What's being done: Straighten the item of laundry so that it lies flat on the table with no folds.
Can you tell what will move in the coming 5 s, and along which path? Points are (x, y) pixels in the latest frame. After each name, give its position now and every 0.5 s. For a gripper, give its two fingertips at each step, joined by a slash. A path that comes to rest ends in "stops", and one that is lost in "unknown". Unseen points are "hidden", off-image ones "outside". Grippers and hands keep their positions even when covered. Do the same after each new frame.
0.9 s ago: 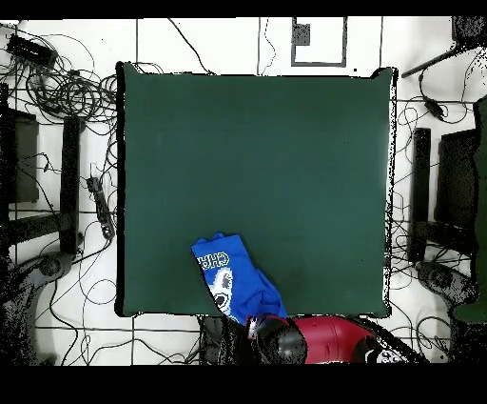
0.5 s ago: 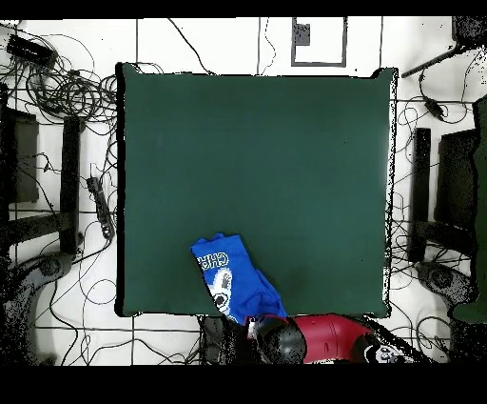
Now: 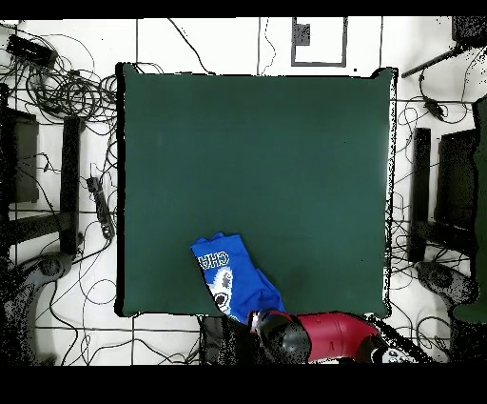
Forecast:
gripper: (256, 316)/(270, 317) (266, 305)/(281, 306) (268, 302)/(283, 303) (266, 298)/(281, 300) (266, 287)/(281, 288) (268, 282)/(283, 283) (272, 282)/(287, 284) (275, 282)/(289, 283) (277, 283)/(292, 285) (272, 285)/(287, 286) (261, 297)/(275, 297)

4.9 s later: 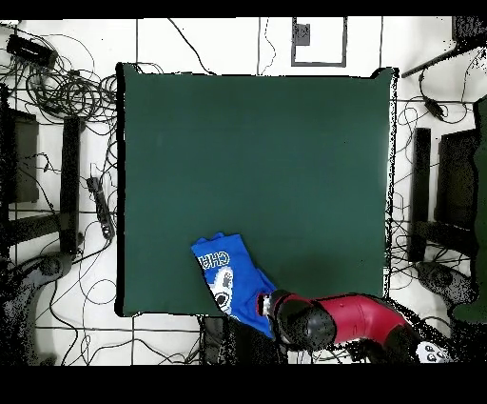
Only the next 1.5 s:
gripper: (263, 293)/(277, 294) (256, 307)/(270, 307) (252, 310)/(266, 309) (254, 307)/(269, 306)

